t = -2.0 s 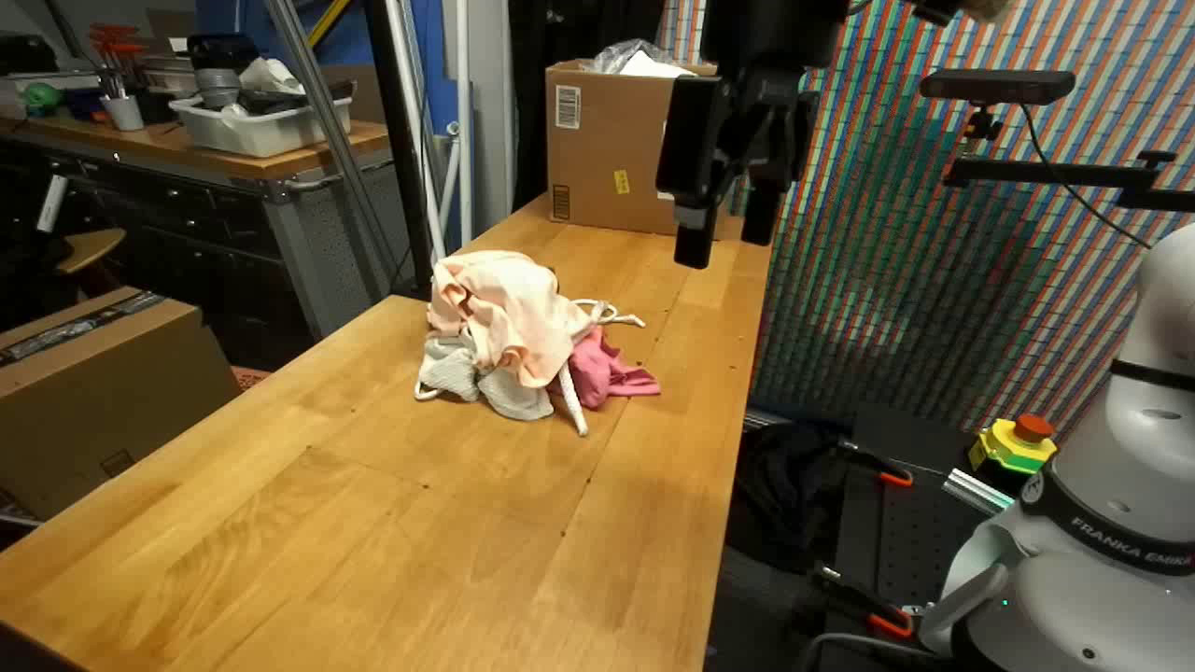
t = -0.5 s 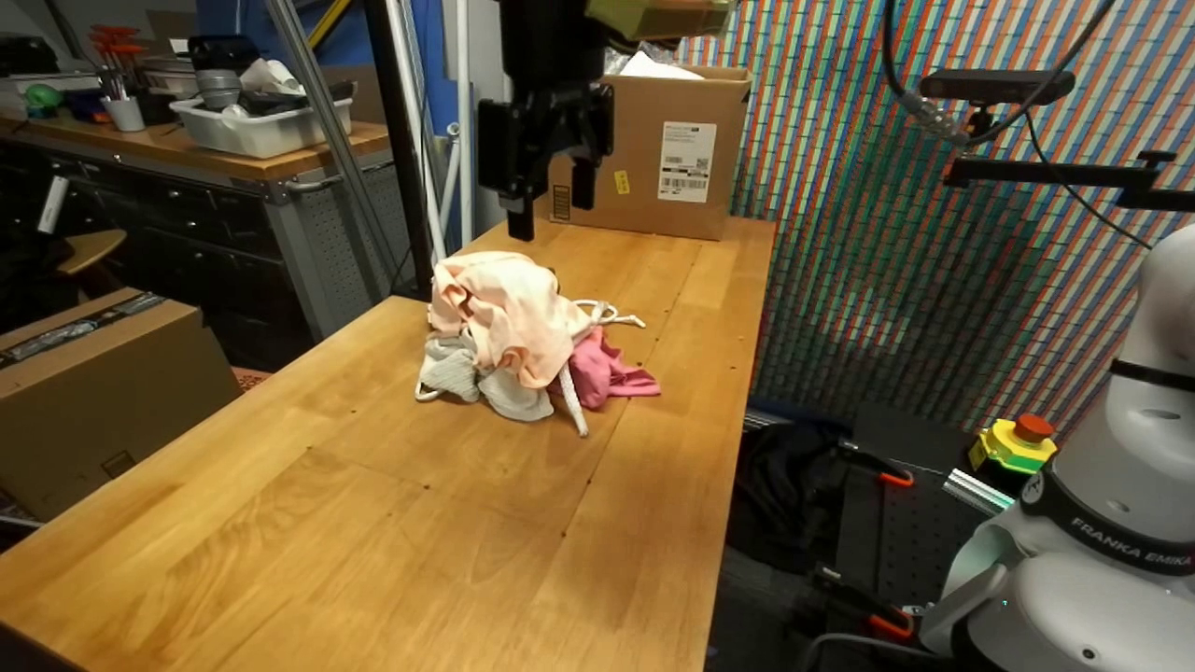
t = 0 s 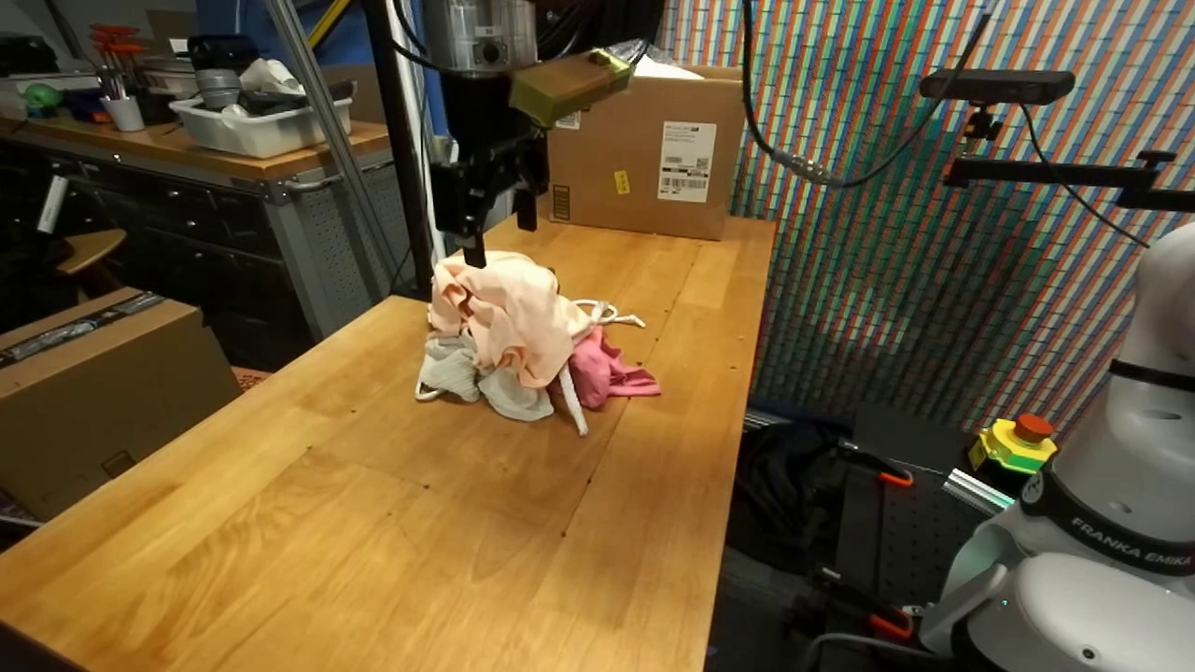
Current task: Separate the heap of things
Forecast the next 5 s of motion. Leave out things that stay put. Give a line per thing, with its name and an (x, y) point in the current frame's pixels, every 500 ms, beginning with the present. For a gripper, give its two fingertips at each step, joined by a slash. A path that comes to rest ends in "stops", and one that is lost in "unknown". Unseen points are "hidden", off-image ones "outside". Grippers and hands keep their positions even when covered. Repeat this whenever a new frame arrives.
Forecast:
peach cloth: (506, 314) (506, 314) (506, 314) (507, 315) (503, 302) (492, 268) (472, 172) (502, 117) (581, 118) (648, 124) (672, 172)
gripper: (526, 227)/(480, 262) (515, 244)/(476, 279) (513, 251)/(475, 285) (511, 261)/(486, 285) (507, 273)/(502, 277) (492, 217)/(488, 220) (493, 89)/(487, 90) (526, 22)/(519, 23) (605, 41)/(599, 42) (671, 57)/(665, 57) (707, 54)/(698, 55)

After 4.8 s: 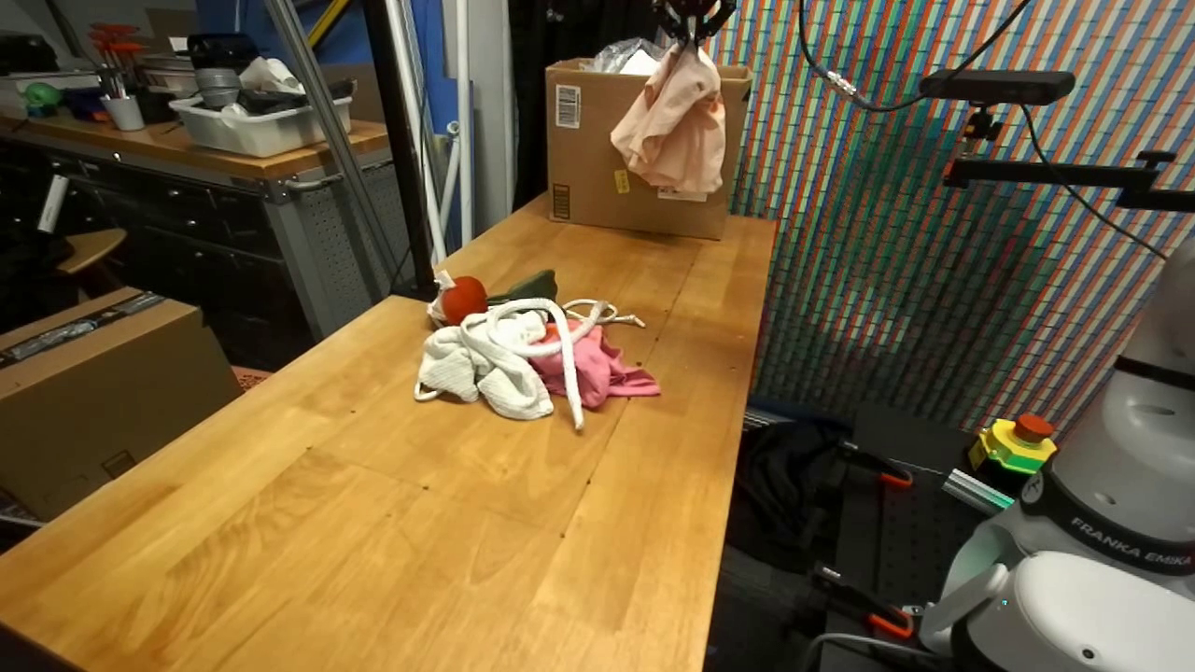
peach cloth: (674, 125) (669, 242) stops
gripper: (695, 54)/(689, 54) (718, 53)/(690, 56) (676, 64)/(622, 73) (585, 133)/(525, 153) (569, 221)/(516, 253) (606, 275)/(568, 308) (621, 303)/(593, 337) (618, 319)/(593, 352) (603, 325)/(578, 358) (575, 329)/(550, 364) (572, 332)/(547, 366)

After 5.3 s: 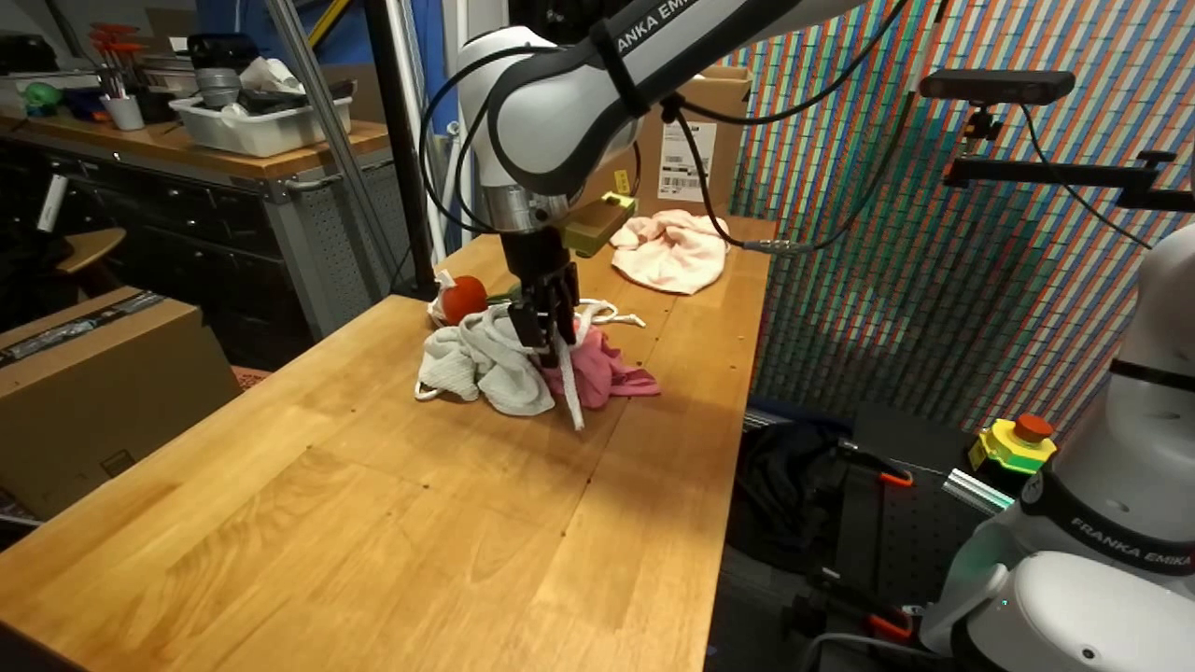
pink shirt with orange print: (588, 366) (588, 362) (548, 353) (505, 344) (461, 328) (388, 392) (337, 504) (299, 548) (250, 547) (197, 536) (201, 540)
thick white rope: (540, 342) (541, 338) (517, 282) (491, 222) (439, 186) (358, 229) (294, 353) (280, 452) (224, 458) (175, 445) (198, 465)
gripper: (569, 342)/(553, 364) (558, 346)/(553, 352) (542, 316)/(537, 321) (511, 237)/(506, 242) (462, 196)/(456, 201) (392, 233)/(383, 239) (302, 350)/(285, 359) (243, 410)/(221, 418) (192, 410)/(167, 415) (116, 363)/(88, 365) (191, 376)/(129, 383)

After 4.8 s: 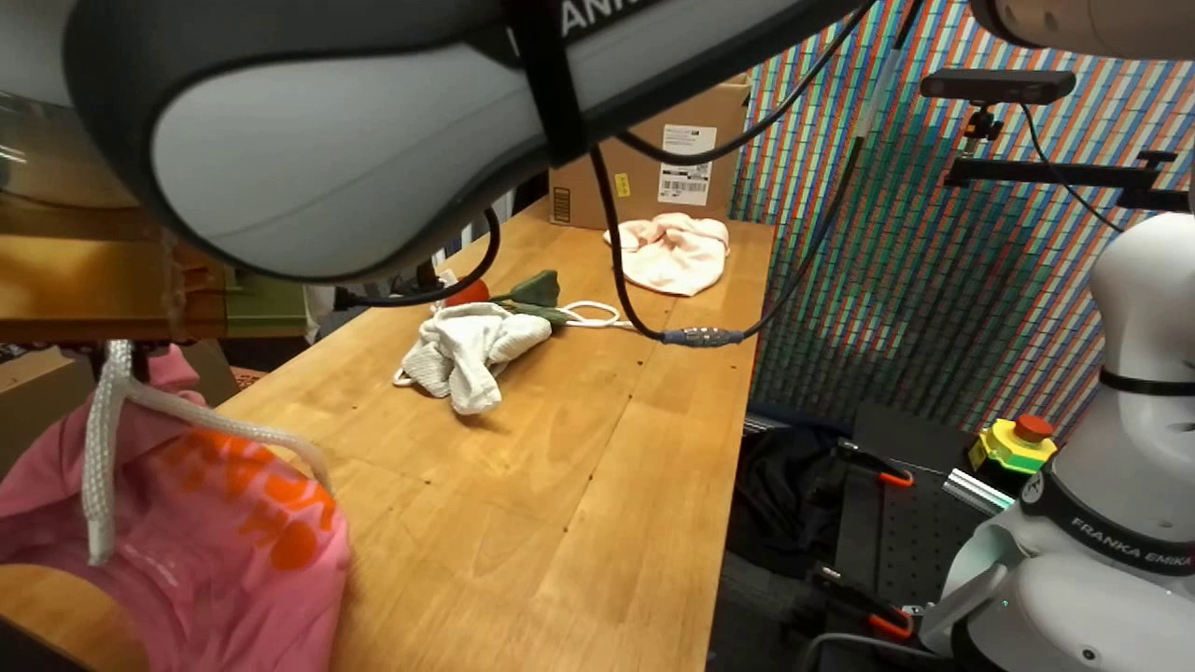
pink shirt with orange print: (183, 526) (228, 560) stops
thick white rope: (172, 439) (238, 503) stops
gripper: (139, 367)/(110, 369) (261, 377)/(158, 396) (367, 388)/(260, 435) (407, 432)/(321, 497) (402, 450)/(321, 526) (404, 442)/(330, 515) (427, 426)/(362, 490) (444, 441)/(388, 509) (443, 440)/(399, 512) (435, 442)/(400, 517) (414, 455)/(383, 533)

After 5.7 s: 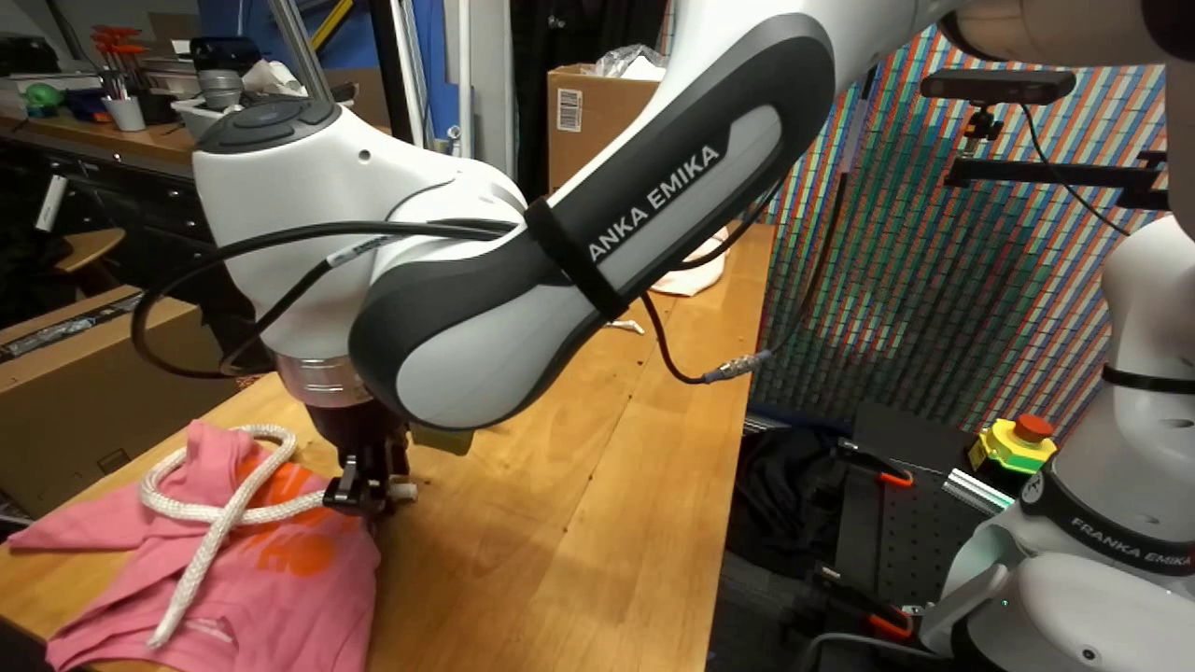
thick white rope: (243, 508) (240, 489) (206, 418) (170, 332) (139, 364) (107, 361) (162, 325) (389, 221) (435, 227) (492, 225) (586, 242)
gripper: (399, 469)/(385, 509) (388, 460)/(385, 469) (314, 358)/(309, 367) (173, 156)/(160, 162) outside outside outside outside outside outside outside

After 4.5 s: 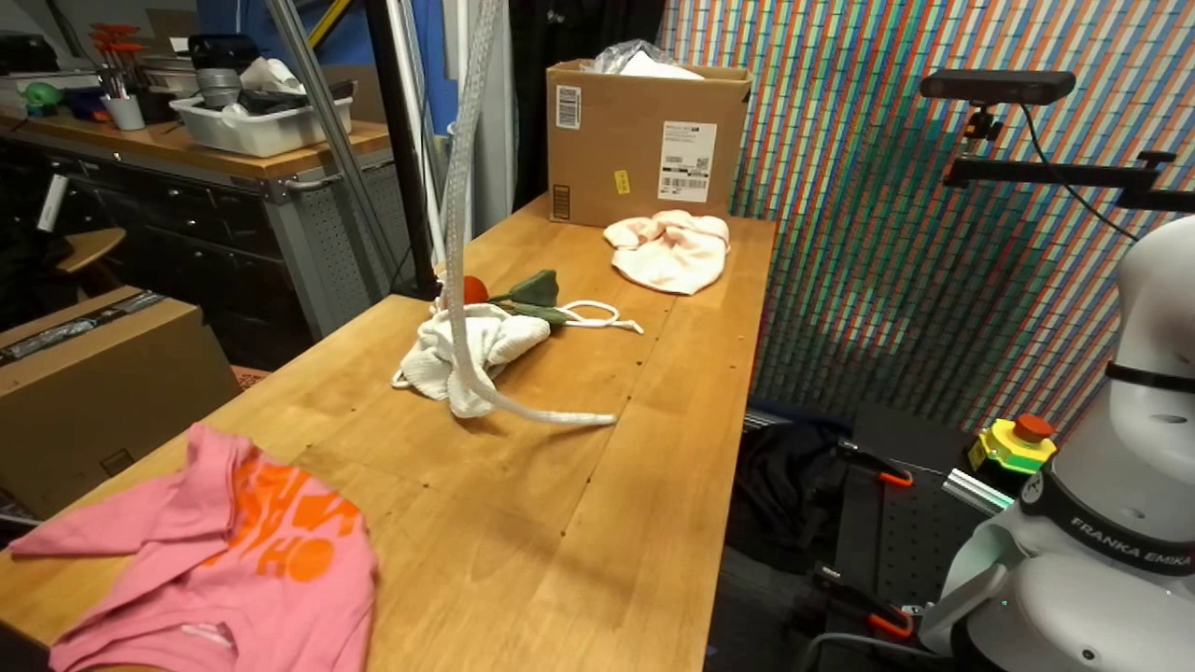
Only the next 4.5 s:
thick white rope: (485, 224) (579, 241) (668, 276) (699, 409) (675, 496) (645, 557) (646, 579) (667, 579) stops
gripper: outside outside (746, 114)/(752, 113) (792, 258)/(802, 260) (731, 408)/(738, 413) (678, 527)/(680, 534) (674, 594)/(673, 602) (642, 588)/(631, 637) (573, 460)/(553, 526) (516, 323)/(485, 369)

